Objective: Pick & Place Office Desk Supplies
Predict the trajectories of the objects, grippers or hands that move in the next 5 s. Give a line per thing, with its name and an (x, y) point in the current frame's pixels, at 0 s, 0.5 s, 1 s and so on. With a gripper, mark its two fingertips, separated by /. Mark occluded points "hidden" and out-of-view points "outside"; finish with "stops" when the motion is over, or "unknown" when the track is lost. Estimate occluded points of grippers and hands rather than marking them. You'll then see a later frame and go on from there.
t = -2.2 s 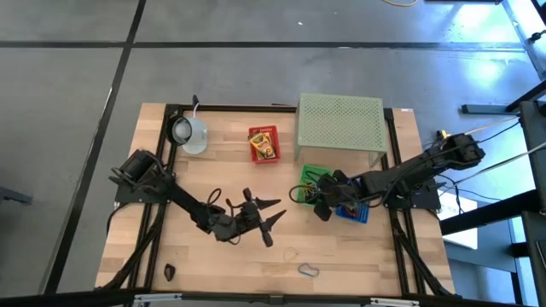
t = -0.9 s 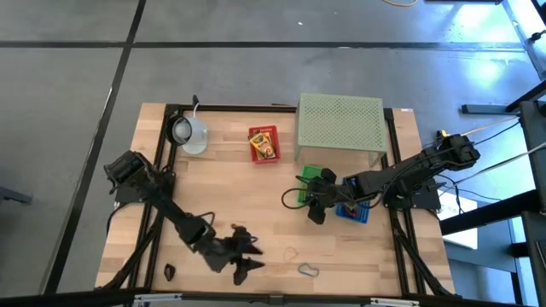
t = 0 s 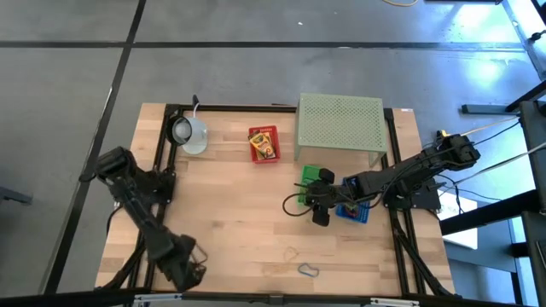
robot's left gripper: (176, 269)/(186, 274) (164, 274)/(175, 279) (184, 276)/(186, 278) (181, 272)/(184, 274) (177, 266)/(181, 270) (156, 262)/(162, 267) (158, 257)/(168, 264) (161, 257)/(168, 265) (158, 254)/(163, 263) (163, 264)/(163, 265) (199, 258)/(199, 259)

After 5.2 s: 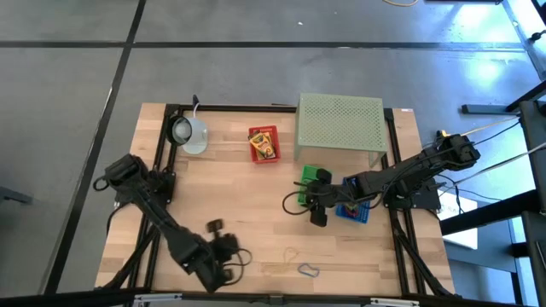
small black bundled band: hidden (278, 229) (295, 228) (289, 230) (294, 228) (298, 227) (296, 226) hidden hidden hidden hidden
robot's left gripper: (231, 249)/(231, 250) (278, 226)/(278, 227) (294, 226)/(294, 227) (290, 229)/(290, 230) (293, 224)/(294, 225) (299, 226)/(299, 226) (298, 226)/(299, 227) (295, 221)/(299, 233) (292, 216)/(297, 228) stops
robot's right gripper: (302, 205)/(304, 194) (293, 226)/(290, 213) (298, 243)/(292, 229) (296, 240)/(291, 226) (294, 237)/(290, 223) (292, 232)/(290, 219) (291, 226)/(291, 226) (295, 216)/(295, 216) (315, 190)/(315, 189) (313, 193)/(313, 192) (311, 193)/(314, 187)

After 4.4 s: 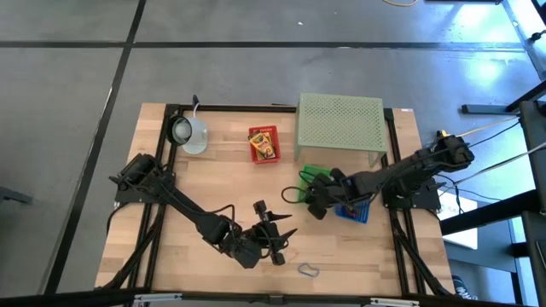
tan rubber band: (290, 255) (290, 255) (290, 255) (290, 255) (290, 255) hidden hidden hidden hidden (293, 236) (296, 236)
robot's left gripper: (292, 215)/(297, 228) (292, 215)/(296, 228) (291, 227)/(294, 239) (280, 246)/(280, 257) (290, 244)/(288, 255) (290, 242)/(288, 251) (283, 248)/(283, 248) (291, 246)/(291, 246) (292, 237)/(292, 237) (291, 230)/(291, 230) (298, 229)/(298, 230)
robot's right gripper: (314, 194)/(314, 194) (311, 194)/(314, 189) (309, 198)/(315, 187) (300, 212)/(303, 199) (302, 221)/(305, 207) (306, 232)/(309, 218) (308, 237)/(311, 224) (308, 241)/(311, 227) (303, 239)/(306, 225) (298, 236)/(302, 223) (296, 243)/(298, 228)

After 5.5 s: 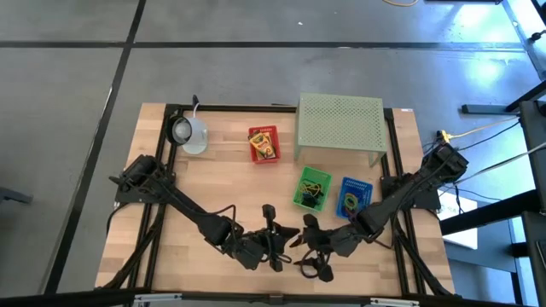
tan rubber band: (298, 236) (299, 237) (299, 239) (298, 241) (305, 222) (308, 194) stops
robot's left gripper: (299, 229)/(299, 229) (299, 231)/(299, 232) (298, 233)/(298, 233) (297, 229)/(297, 230) (292, 220)/(295, 231) (291, 223)/(295, 234) (290, 228)/(293, 239) stops
robot's right gripper: (293, 263)/(290, 247) (293, 264)/(290, 249) (292, 261)/(291, 251) (291, 255)/(291, 254) (295, 234)/(295, 234) (306, 186)/(306, 186) (311, 176)/(311, 176) (309, 183)/(309, 183) (306, 191)/(311, 185) (306, 204)/(312, 195) (308, 212)/(312, 201)

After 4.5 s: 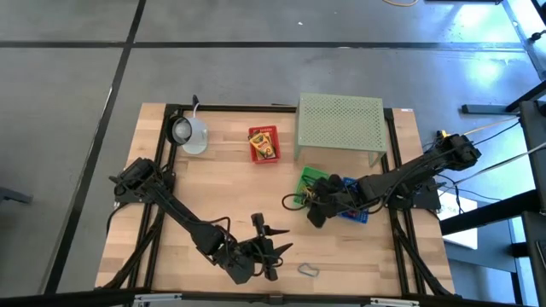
grey elastic loop: (308, 270) (308, 270) (308, 270) (308, 270) (308, 270) (308, 270) (306, 266) (305, 249) (310, 222) (310, 200) (309, 197)
robot's left gripper: (290, 231)/(292, 242) (289, 231)/(292, 242) (289, 232)/(291, 243) (289, 232)/(291, 243) (287, 231)/(290, 242) (287, 231)/(290, 242) (287, 231)/(289, 242) (283, 222)/(287, 233) (281, 221)/(285, 232) (287, 224)/(291, 235) (287, 224)/(291, 235)
robot's right gripper: (306, 204)/(312, 195) (308, 212)/(312, 201) (311, 227)/(314, 216) (311, 276)/(307, 262) (303, 268)/(300, 255) (301, 263)/(300, 256) (300, 261)/(300, 260) (296, 246)/(296, 246) (303, 224)/(303, 223) (309, 188)/(310, 188) (315, 184)/(315, 183)

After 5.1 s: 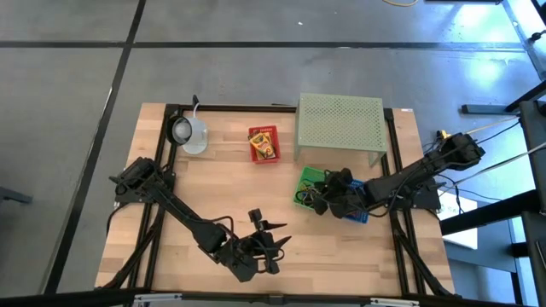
blue plastic basket: (354, 200) (354, 200) (354, 200) (354, 200) (354, 199) (354, 199) (353, 198) (350, 199) (346, 200) (350, 159) (364, 135)
robot's left gripper: (287, 224)/(291, 235) (287, 224)/(290, 235) (284, 219)/(287, 230) (289, 202)/(291, 212) (286, 209)/(289, 219) (285, 207)/(288, 218) stops
robot's right gripper: (314, 184)/(315, 183) (311, 187)/(318, 180) (323, 217)/(326, 205) (339, 222)/(342, 212) (340, 223)/(342, 213) (347, 219)/(350, 209) (348, 220)/(350, 210) (352, 217)/(352, 216) (350, 224)/(350, 223) (346, 187)/(346, 186) (361, 154)/(361, 153)

